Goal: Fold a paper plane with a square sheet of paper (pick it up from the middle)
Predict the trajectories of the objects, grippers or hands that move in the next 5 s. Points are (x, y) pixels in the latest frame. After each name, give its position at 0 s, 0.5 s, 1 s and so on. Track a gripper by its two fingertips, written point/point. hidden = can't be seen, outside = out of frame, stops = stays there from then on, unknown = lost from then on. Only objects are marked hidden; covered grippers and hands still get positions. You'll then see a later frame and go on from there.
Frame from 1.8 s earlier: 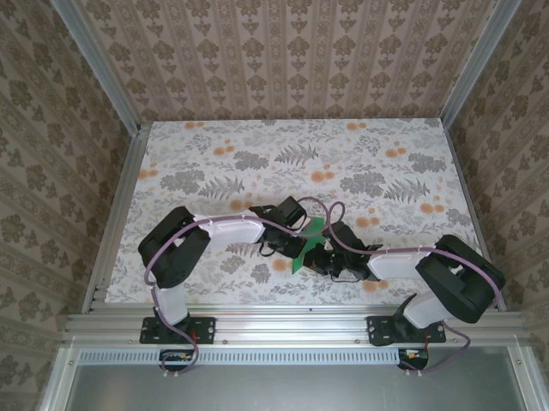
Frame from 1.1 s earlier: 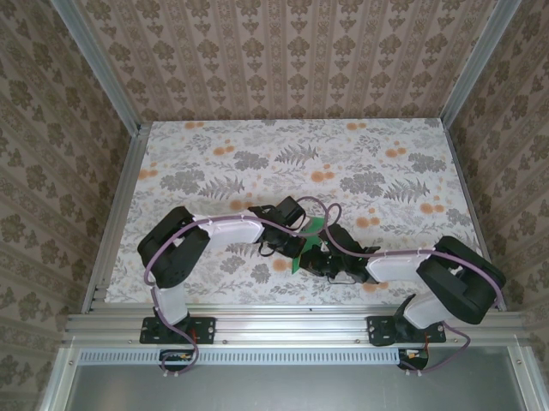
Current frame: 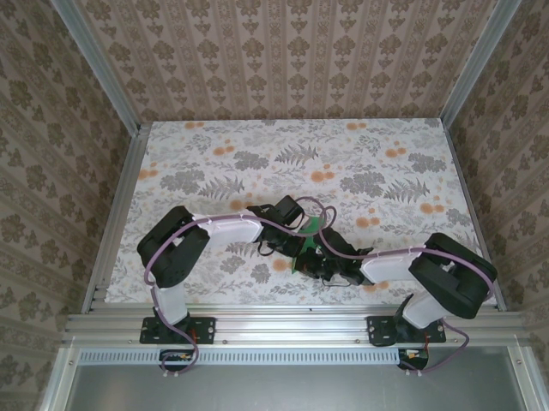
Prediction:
robot's left gripper: (296, 251)/(296, 251) (296, 251)/(296, 251) (296, 250)/(296, 251) (295, 250)/(296, 251) (295, 250)/(295, 250) (295, 250)/(295, 250) (295, 250)/(295, 250) (289, 249)/(292, 251) (292, 235)/(297, 236) (300, 253)/(301, 253) (296, 254)/(296, 254)
robot's right gripper: (295, 267)/(296, 267) (293, 270)/(294, 271) (299, 257)/(301, 258) (307, 252)/(308, 253) (311, 242)/(312, 243) (313, 234)/(314, 235) (315, 236)/(317, 237) (312, 235)/(314, 236) (315, 238)/(316, 239) (317, 241)/(319, 242) (318, 230)/(327, 234)

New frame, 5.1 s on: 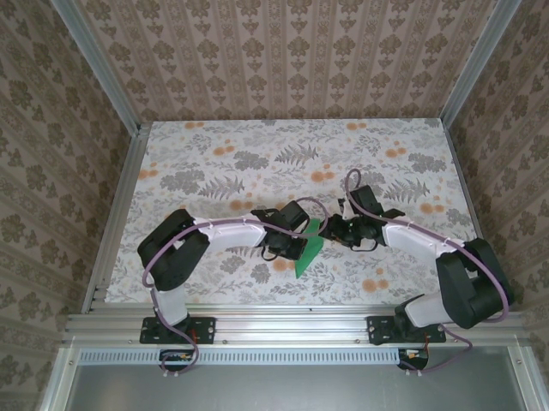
robot's left gripper: (296, 254)/(297, 254) (297, 254)/(298, 254) (297, 254)/(298, 254) (296, 253)/(298, 254) (295, 249)/(307, 253) (301, 264)/(313, 272) (301, 260)/(311, 266) (294, 263)/(304, 269) (269, 249)/(277, 250) (264, 246)/(272, 247) (263, 249)/(271, 250)
robot's right gripper: (319, 234)/(329, 238) (316, 240)/(325, 245) (312, 238)/(318, 242) (311, 246)/(313, 247) (316, 247)/(317, 247) (318, 246)/(318, 246) (320, 246)/(321, 247) (319, 247)/(320, 248) (329, 241)/(339, 246) (304, 268)/(305, 268) (301, 268)/(302, 269)

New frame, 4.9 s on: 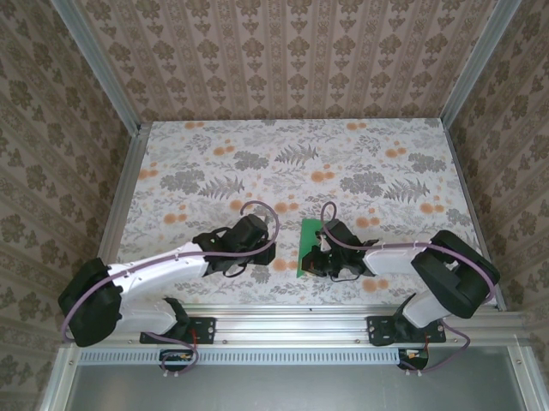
robot's left gripper: (263, 249)/(271, 249) (263, 250)/(272, 251) (271, 247)/(278, 248) (303, 242)/(305, 242) (305, 245)/(305, 245) (301, 247)/(301, 247) (300, 248)/(301, 248) (298, 247)/(298, 247) (298, 245)/(308, 249) (297, 260)/(307, 266) (298, 257)/(307, 262)
robot's right gripper: (301, 268)/(302, 269) (297, 269)/(298, 269) (299, 263)/(303, 265) (327, 245)/(336, 250) (324, 246)/(333, 252) (321, 246)/(330, 252) (314, 243)/(321, 249) (315, 246)/(317, 247) stops

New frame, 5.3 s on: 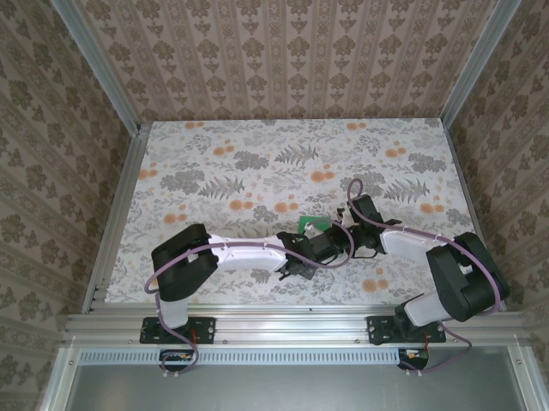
green folded paper: (312, 241) (312, 241) (312, 241) (312, 241) (312, 241) (308, 241) (302, 239) (298, 237) stops
robot's left gripper: (297, 258)/(305, 262) (297, 258)/(303, 261) (298, 259)/(300, 260) (297, 259)/(301, 261) (299, 258)/(302, 260) (295, 259)/(295, 259) (290, 257)/(291, 257) (288, 255)/(288, 255) (285, 255)/(287, 255) (282, 257)/(283, 257) (280, 258)/(280, 258)
robot's right gripper: (318, 244)/(318, 245) (317, 243)/(318, 244) (317, 245)/(318, 245) (317, 245)/(318, 245) (316, 245)/(317, 246) (314, 242)/(319, 245) (314, 237)/(320, 240) (297, 243)/(300, 244) (292, 241)/(294, 241) (290, 239)/(291, 240) (286, 241)/(287, 242)

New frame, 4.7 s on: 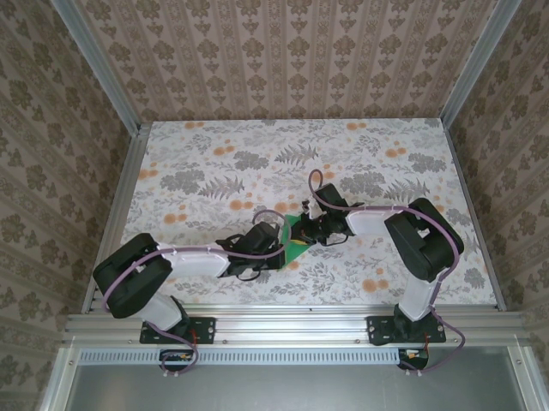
robot's left gripper: (282, 257)/(282, 257) (279, 257)/(279, 257) (277, 258)/(280, 258) (276, 260)/(276, 260) (278, 262)/(278, 262) (270, 260)/(278, 260) (276, 253)/(278, 253) (280, 256)/(281, 256) (276, 263)/(278, 262) (277, 268)/(279, 267) (277, 271)/(278, 271)

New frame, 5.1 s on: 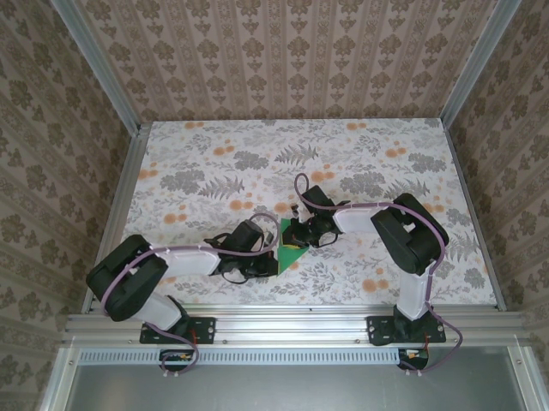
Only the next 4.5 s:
robot's left gripper: (276, 273)/(277, 273) (266, 283)/(266, 283) (273, 254)/(274, 254) (285, 257)/(286, 257) (288, 260)/(288, 260) stops
robot's right gripper: (283, 244)/(285, 245) (283, 244)/(285, 245) (283, 244)/(285, 245) (283, 244)/(285, 245) (288, 238)/(291, 240) (291, 238)/(293, 238) (290, 244)/(291, 244) (291, 229)/(293, 230) (301, 213)/(302, 215) (309, 211)/(311, 213)

